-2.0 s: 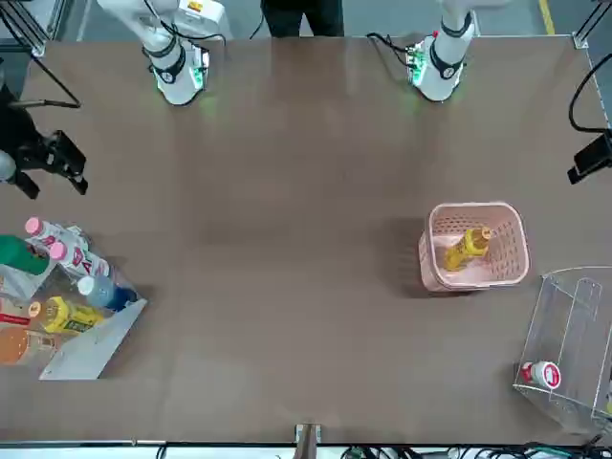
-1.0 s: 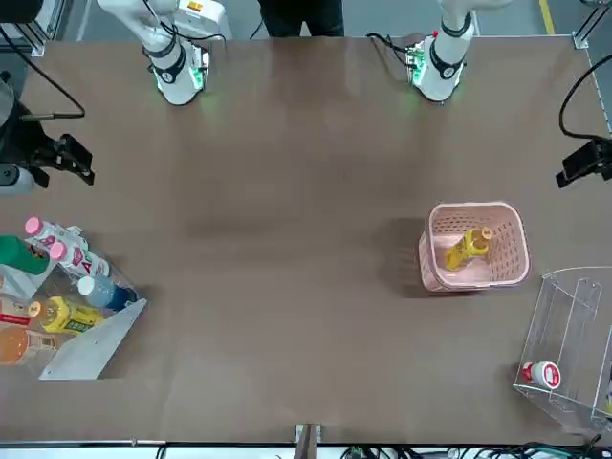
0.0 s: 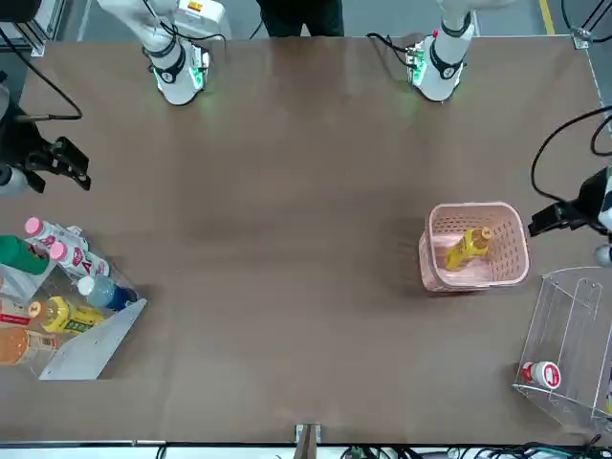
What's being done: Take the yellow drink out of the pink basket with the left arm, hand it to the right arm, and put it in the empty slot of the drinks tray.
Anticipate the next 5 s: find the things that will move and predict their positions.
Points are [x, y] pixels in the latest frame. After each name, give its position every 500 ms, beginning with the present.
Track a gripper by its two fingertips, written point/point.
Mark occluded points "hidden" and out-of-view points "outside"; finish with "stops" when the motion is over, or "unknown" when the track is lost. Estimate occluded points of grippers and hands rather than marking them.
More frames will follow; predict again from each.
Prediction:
left gripper: [87, 188]/[41, 191] [87, 188]/[41, 191] [88, 188]/[42, 191] [79, 190]/[32, 192] [75, 190]/[28, 191] [70, 191]/[23, 190] [64, 191]/[17, 189] [69, 190]/[22, 189] stops
right gripper: [532, 235]/[529, 227] [511, 251]/[509, 242] [489, 266]/[486, 255] [477, 267]/[474, 256] [469, 264]/[466, 252] [469, 258]/[466, 247] [469, 253]/[465, 241] [469, 250]/[466, 238] [471, 249]/[469, 237] [475, 248]/[472, 236] [476, 247]/[473, 235]

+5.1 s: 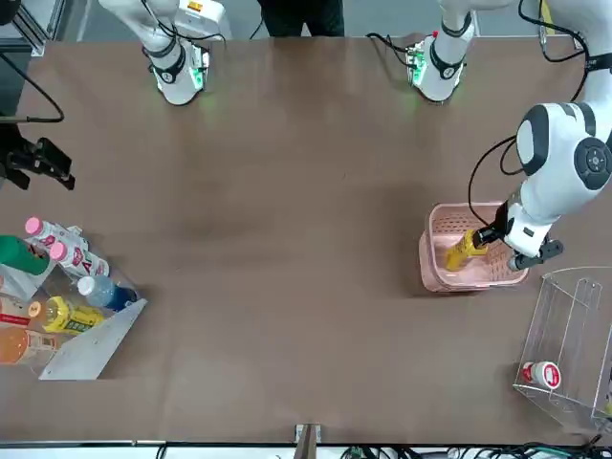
yellow drink bottle with orange cap: [468, 248] [468, 248] [468, 248] [468, 248] [468, 248] [468, 248] [469, 251] [474, 253] [482, 251] [488, 245] [492, 240]
right gripper: [476, 247]/[473, 235] [476, 245]/[472, 233] [476, 242]/[473, 230] [477, 241]/[474, 229] [478, 241]/[475, 229] [481, 240]/[477, 229] [483, 242]/[479, 231] [488, 243]/[484, 231] [498, 238]/[494, 226] [506, 230]/[502, 219] [511, 223]/[508, 211]

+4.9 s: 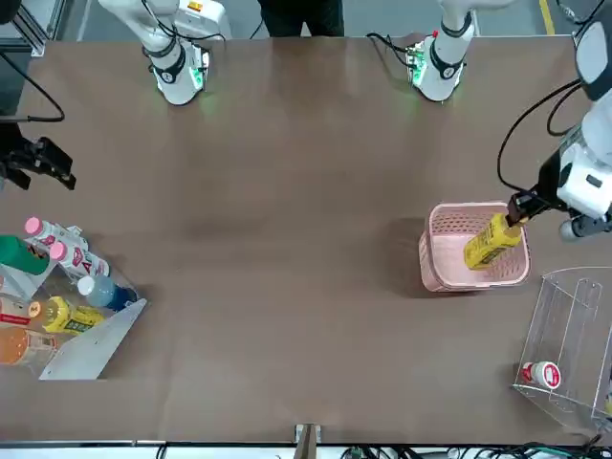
yellow drink bottle with orange cap: [493, 241] [488, 238] [468, 236] [441, 232] [410, 228] [382, 229] [361, 238] [343, 243] [327, 246] [315, 249] [307, 252]
right gripper: [513, 224]/[509, 212] [507, 219]/[503, 208] [488, 220]/[482, 210] [459, 216]/[453, 207] [423, 212]/[413, 206] [389, 214]/[378, 208] [367, 224]/[355, 219] [349, 229]/[337, 225] [332, 233]/[320, 230] [321, 233]/[308, 230] [314, 237]/[301, 234]

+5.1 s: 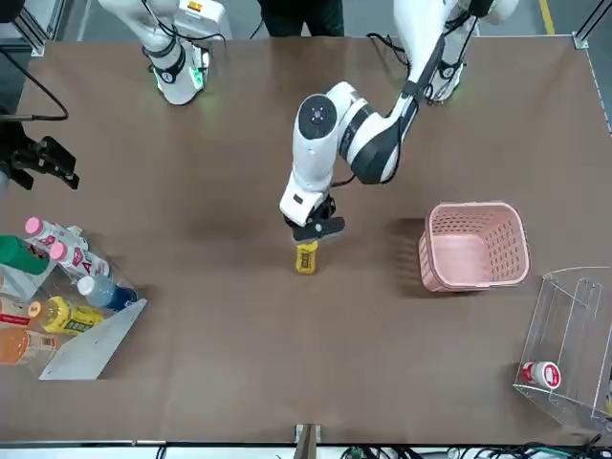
left gripper: [76, 187]/[29, 188] [76, 187]/[29, 188] [76, 187]/[29, 188] [76, 187]/[29, 188] [98, 184]/[51, 188] [166, 166]/[122, 175] [239, 167]/[199, 172] [284, 203]/[250, 207] [311, 232]/[281, 235] [316, 237]/[287, 240] [312, 239]/[290, 241]
right gripper: [313, 237]/[299, 235] [307, 235]/[294, 233] [307, 240]/[294, 238] [315, 239]/[285, 234] [344, 233]/[313, 229] [452, 235]/[427, 229] [522, 236]/[511, 228] [536, 237]/[532, 227] [535, 235]/[531, 224] [538, 229]/[535, 219] [545, 218]/[542, 208]

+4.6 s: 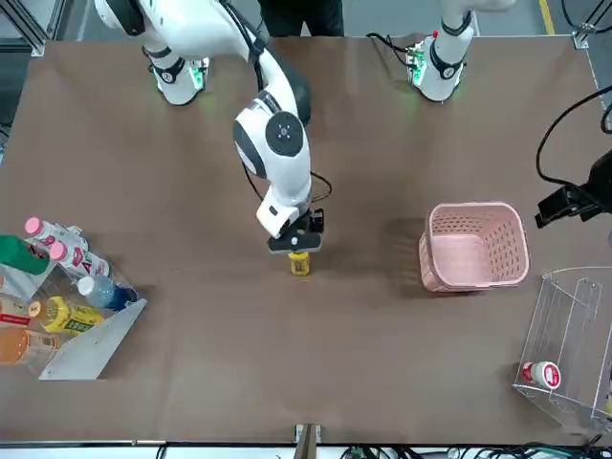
yellow drink bottle with orange cap: [298, 253] [298, 253] [298, 254] [294, 254] [275, 252] [224, 243] [140, 230] [64, 210] [37, 219] [15, 234] [11, 257]
left gripper: [317, 238]/[288, 241] [311, 239]/[290, 241] [306, 239]/[291, 241] [300, 240]/[285, 242] [279, 238]/[265, 240] [222, 228]/[207, 231] [124, 213]/[111, 220] [34, 193]/[25, 202] [4, 197]/[0, 208] [0, 212]/[0, 225] [0, 236]/[0, 251]
right gripper: [539, 228]/[536, 217] [546, 216]/[543, 206] [560, 196]/[557, 186] [574, 176]/[570, 166] stops

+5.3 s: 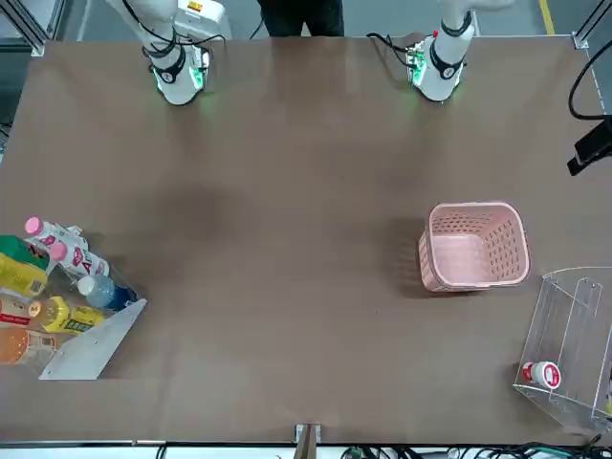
yellow drink bottle with orange cap: [9, 272] [11, 275] [15, 282] [19, 282] [24, 284] [30, 288] [33, 288] [38, 289] stops
left gripper: [0, 252]/[0, 268] [0, 257]/[0, 273] [0, 265]/[0, 280] [0, 266]/[0, 281] [3, 268]/[0, 282] [8, 271]/[2, 285] [11, 272]/[5, 286] [15, 271]/[10, 289] [16, 261]/[12, 294] [14, 258]/[10, 296] outside

